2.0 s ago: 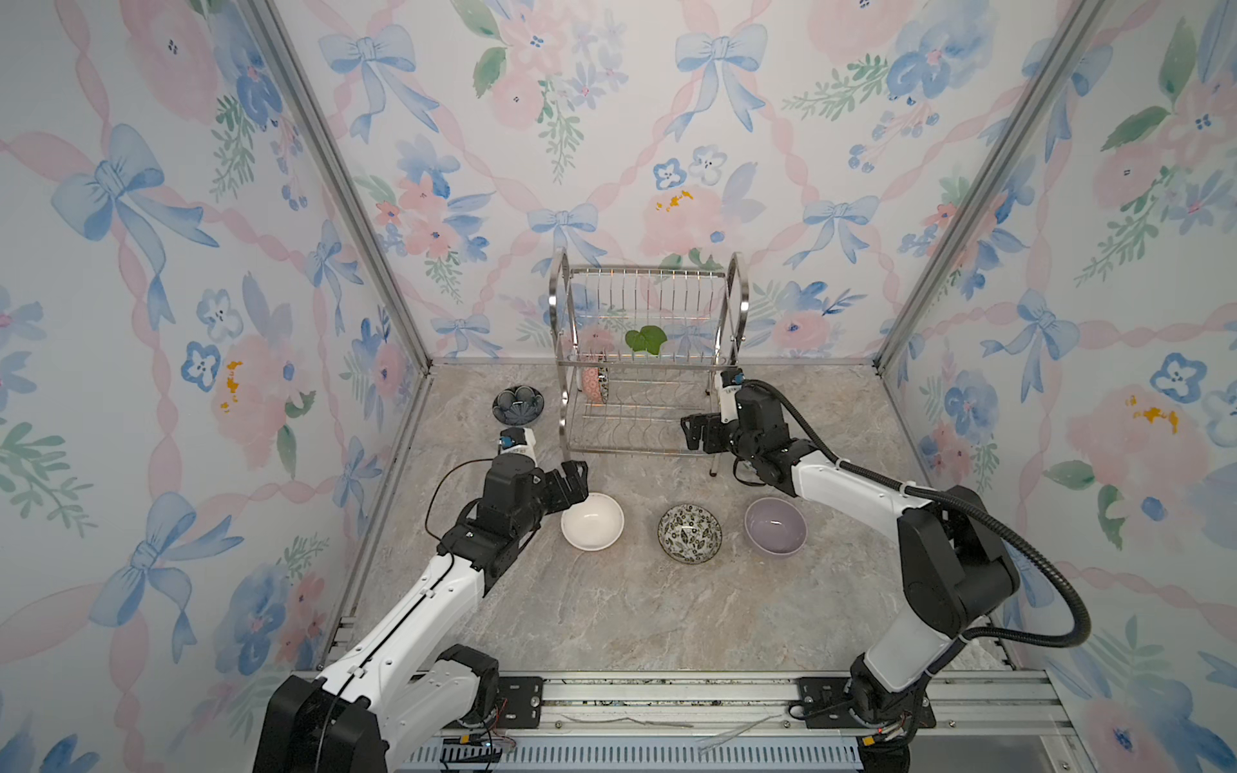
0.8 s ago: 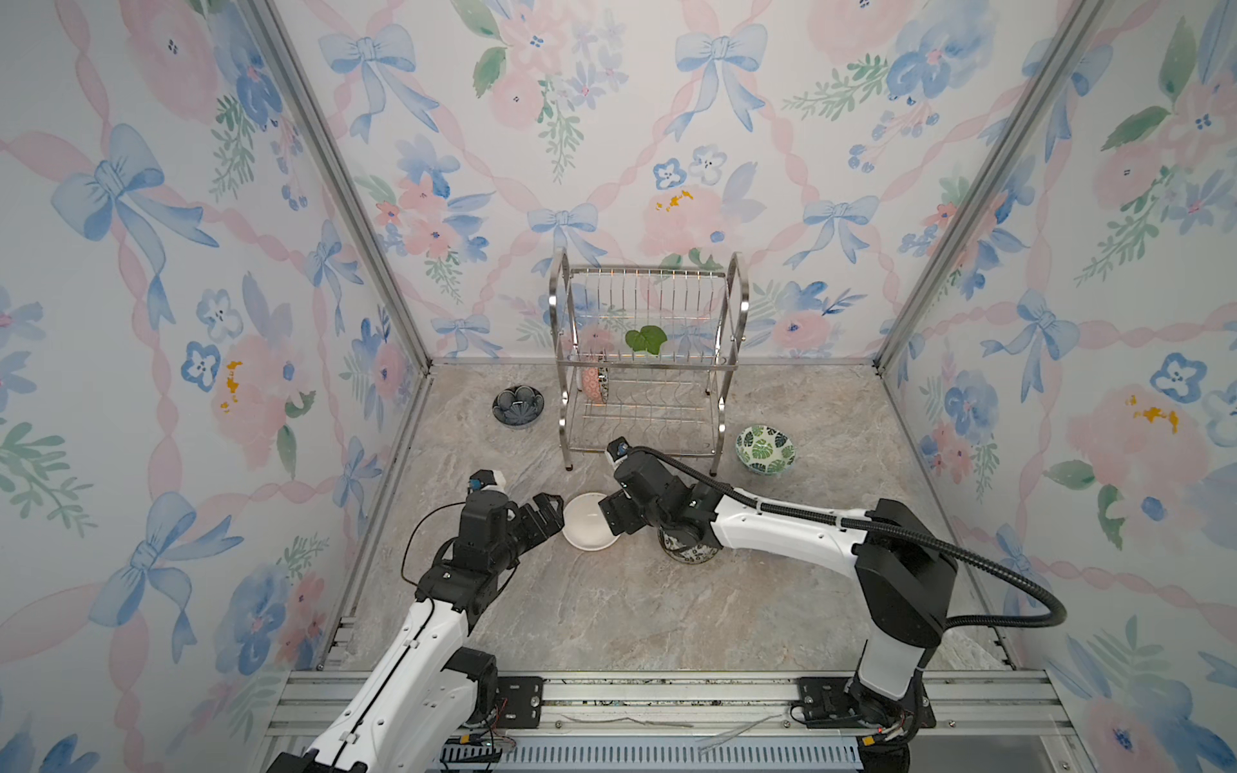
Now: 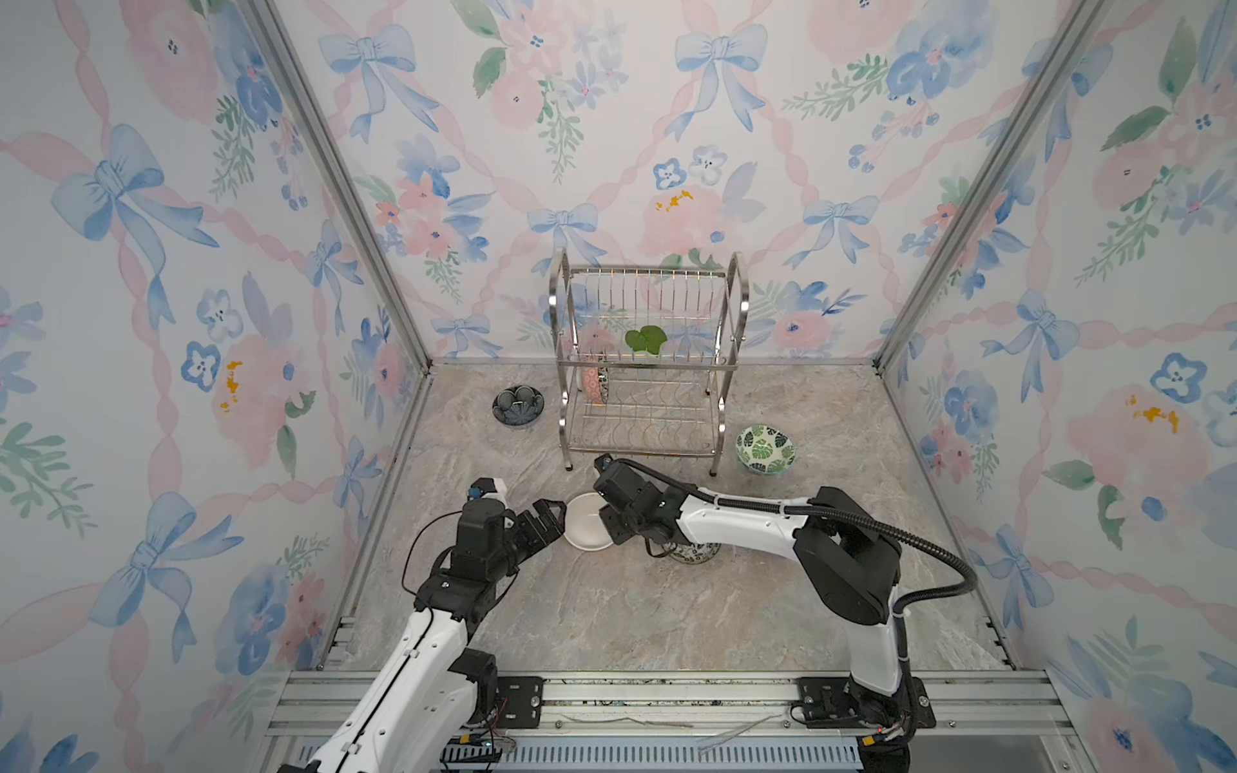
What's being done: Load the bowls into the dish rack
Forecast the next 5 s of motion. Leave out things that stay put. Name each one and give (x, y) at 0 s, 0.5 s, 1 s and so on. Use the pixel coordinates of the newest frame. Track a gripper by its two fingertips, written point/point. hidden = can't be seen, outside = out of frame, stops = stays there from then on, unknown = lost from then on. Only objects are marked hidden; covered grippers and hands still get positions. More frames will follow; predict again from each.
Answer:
orange bowl with white interior: (593, 522) (603, 522) (617, 516) (629, 508) (630, 508) (630, 508) hidden hidden hidden (664, 472) (670, 470)
robot's left gripper: (530, 530)/(564, 506) (530, 525)/(566, 503) (531, 523)/(567, 501) (533, 521)/(569, 501) (535, 510)/(571, 491) (519, 510)/(553, 488) (521, 512)/(555, 490) (528, 515)/(562, 493) (545, 475)/(582, 456) (552, 433)/(584, 421) (562, 427)/(583, 421)
robot's right gripper: (606, 518)/(624, 507) (618, 513)/(623, 510) (643, 500)/(647, 498) (649, 505)/(663, 498) (636, 499)/(664, 481) (588, 518)/(612, 501) (600, 532)/(612, 522) (609, 525)/(612, 522) (635, 484)/(638, 482) (641, 476)/(644, 474) (654, 472)/(657, 471)

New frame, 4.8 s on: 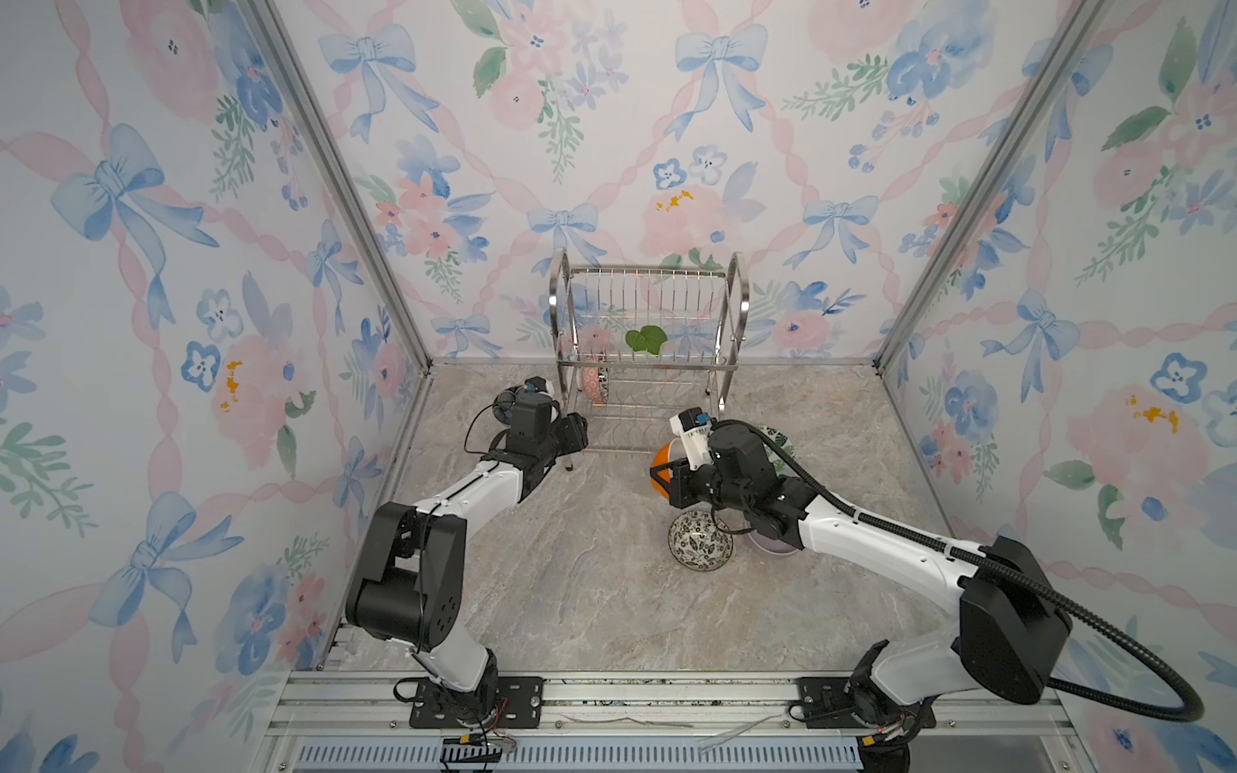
orange bowl with white interior: (669, 470) (671, 472) (671, 472) (662, 464) (646, 451) (626, 425) (609, 399) (598, 390) (593, 394) stops
pink patterned bowl: (595, 381) (597, 381) (595, 383) (584, 393) (572, 402) stops
robot's left gripper: (562, 429)/(586, 422) (564, 427)/(574, 425) (566, 430)/(574, 429) (565, 448)/(572, 447) (557, 458)/(564, 457) stops
robot's right gripper: (652, 471)/(655, 471) (654, 474)/(657, 473) (653, 473)/(656, 472) (646, 461)/(648, 461) (632, 447)/(634, 447) (616, 418)/(618, 418) (601, 386)/(602, 386) (590, 380)/(590, 381) (584, 384)/(585, 384) stops

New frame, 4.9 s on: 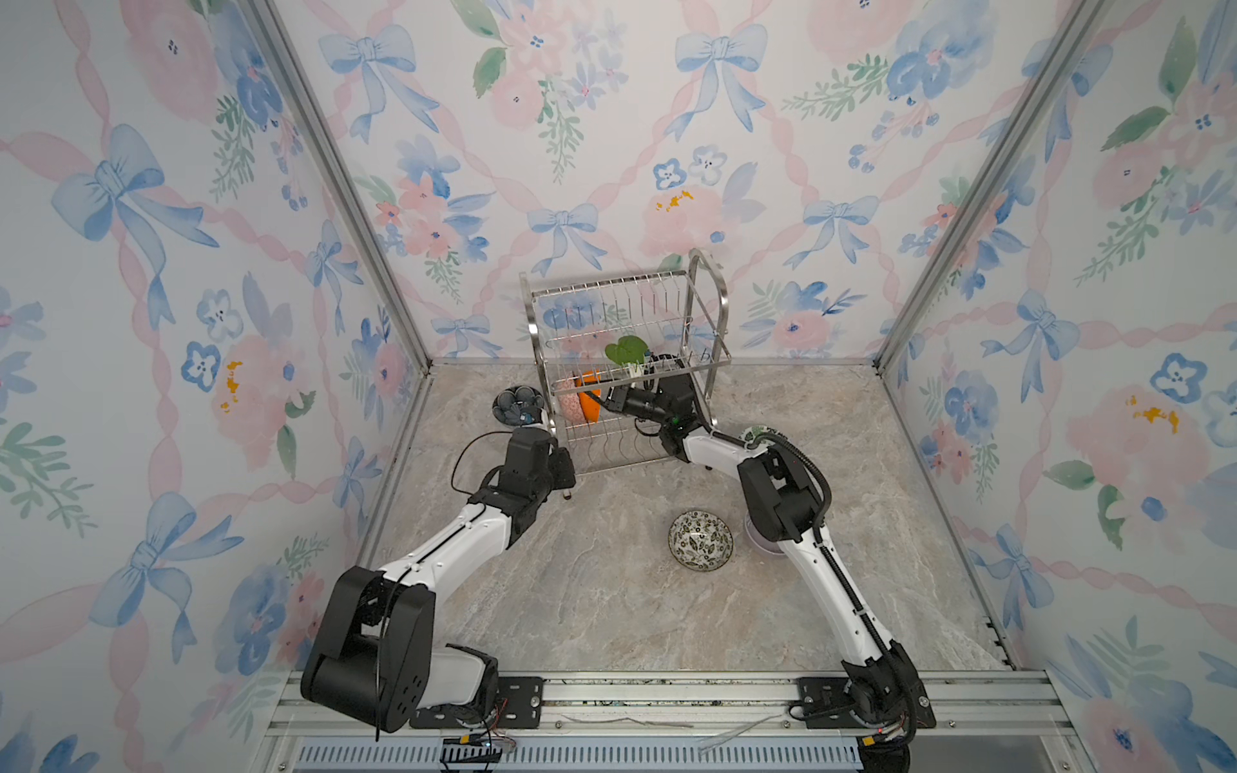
robot's right gripper: (580, 387)/(581, 387) (578, 388)/(579, 389) (575, 391)/(577, 391) (576, 395)/(579, 395) (580, 398)/(585, 398) (583, 395)/(589, 396) (592, 392)/(598, 394) (599, 374)/(603, 375) (588, 380)/(590, 380) (587, 382)/(589, 382) (599, 391)/(601, 392)

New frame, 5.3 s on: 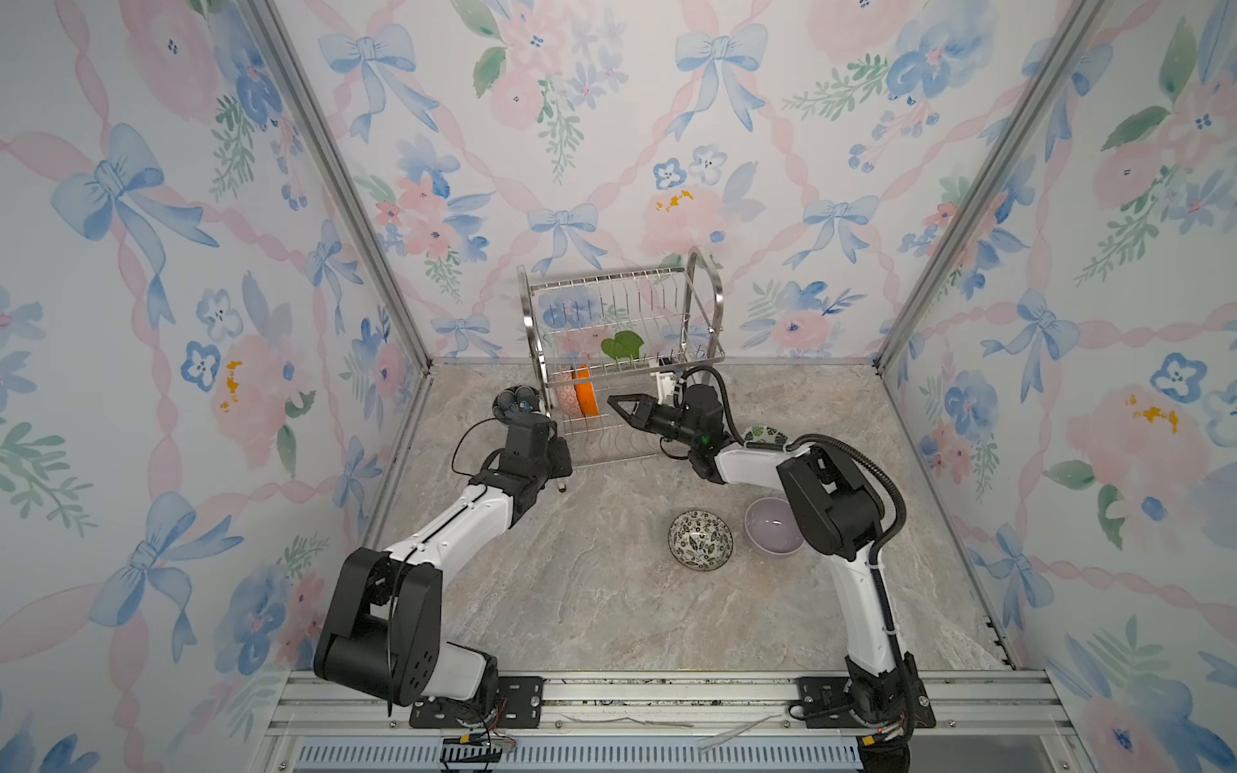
pink bowl with black floral interior: (700, 539) (700, 539) (700, 539) (700, 539) (700, 539) hidden hidden hidden hidden hidden (678, 466)
robot's left gripper: (552, 448)/(558, 447) (545, 434)/(550, 433) (536, 432)/(559, 427) (525, 439)/(562, 430) (554, 461)/(599, 457) (581, 478)/(626, 481) (560, 476)/(605, 473) (549, 481)/(592, 472) (528, 472)/(569, 455) (531, 456)/(568, 438) (533, 446)/(565, 434)
robot's right gripper: (608, 400)/(610, 401) (615, 422)/(619, 422) (618, 435)/(631, 432) (632, 450)/(663, 441) (672, 448)/(714, 439) (682, 502)/(727, 484) (663, 557)/(694, 534) (671, 552)/(681, 544) (669, 546)/(671, 544) (663, 502)/(665, 501) (658, 469)/(660, 469)

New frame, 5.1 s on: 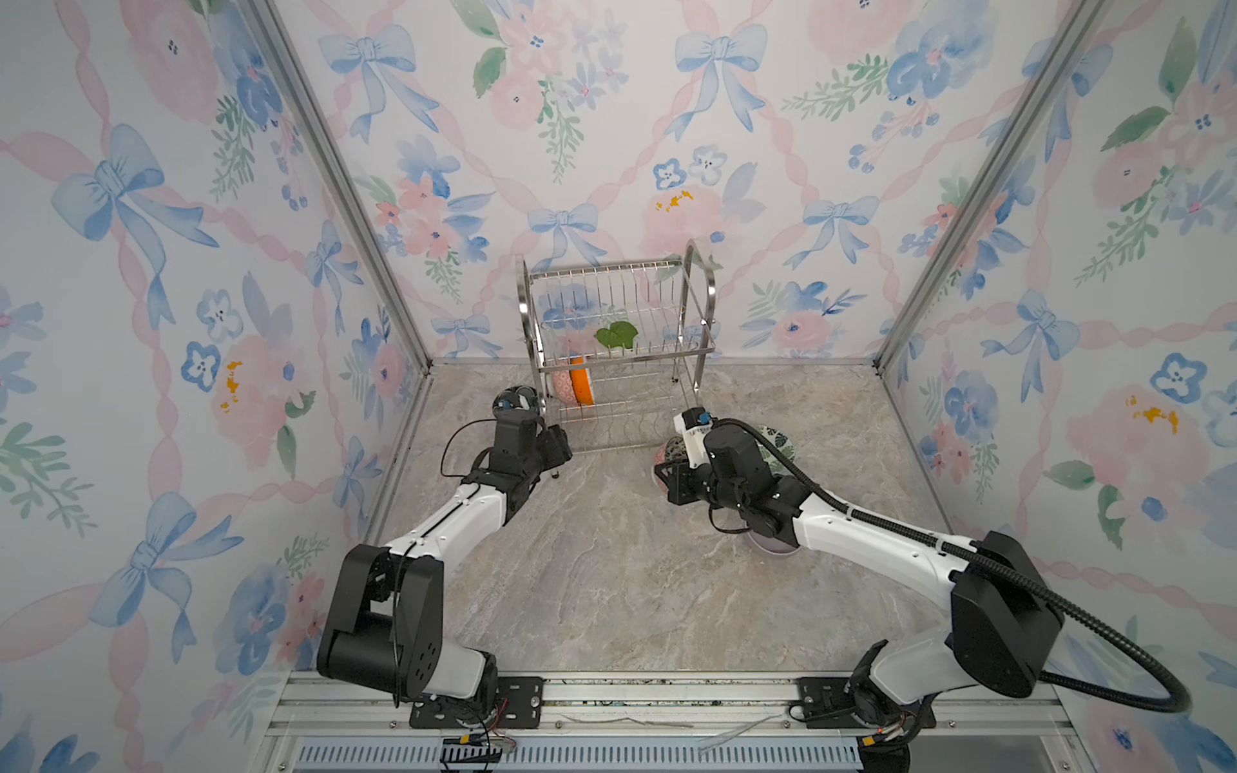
pink bowl with black floral interior: (678, 466) (674, 460) (673, 456) (673, 453) (664, 446) (652, 431) (639, 417) (629, 406) (624, 400) stops
metal wire dish rack: (617, 358) (617, 356) (621, 354) (627, 356) (632, 373) stops
robot's left gripper: (535, 446)/(565, 434) (546, 440)/(557, 437) (549, 434)/(556, 433) (561, 440)/(567, 440) (557, 460)/(563, 460) stops
robot's right gripper: (656, 469)/(658, 469) (656, 462)/(658, 462) (658, 457)/(661, 457) (666, 452)/(668, 452) (653, 445)/(655, 444) (631, 437)/(632, 437) (626, 413)/(628, 413) (622, 394)/(623, 394) (615, 386)/(617, 386) stops

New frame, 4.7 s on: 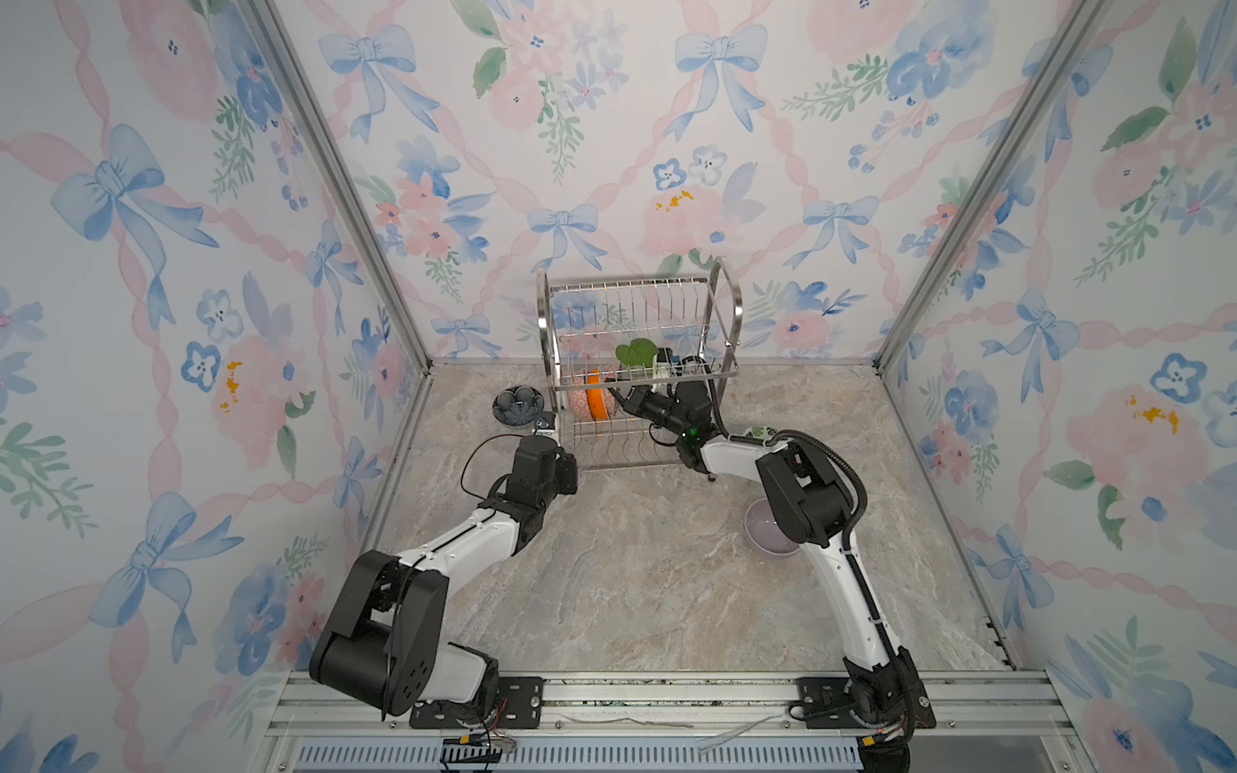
robot's left gripper: (560, 455)/(566, 456) (561, 455)/(567, 455) (561, 455)/(567, 455) (560, 455)/(566, 455) (561, 455)/(567, 455) (561, 455)/(567, 455) (561, 453)/(567, 453) (560, 455)/(572, 455) (541, 453)/(588, 455) (534, 450)/(584, 452) (569, 460)/(620, 469)
robot's right gripper: (607, 380)/(608, 381) (607, 383)/(608, 384) (608, 386)/(611, 387) (616, 384)/(620, 385) (624, 396)/(629, 397) (625, 403)/(630, 403) (634, 417)/(639, 417) (634, 435)/(642, 434) (637, 439)/(654, 435) (645, 447)/(679, 437) (694, 476)/(739, 466)

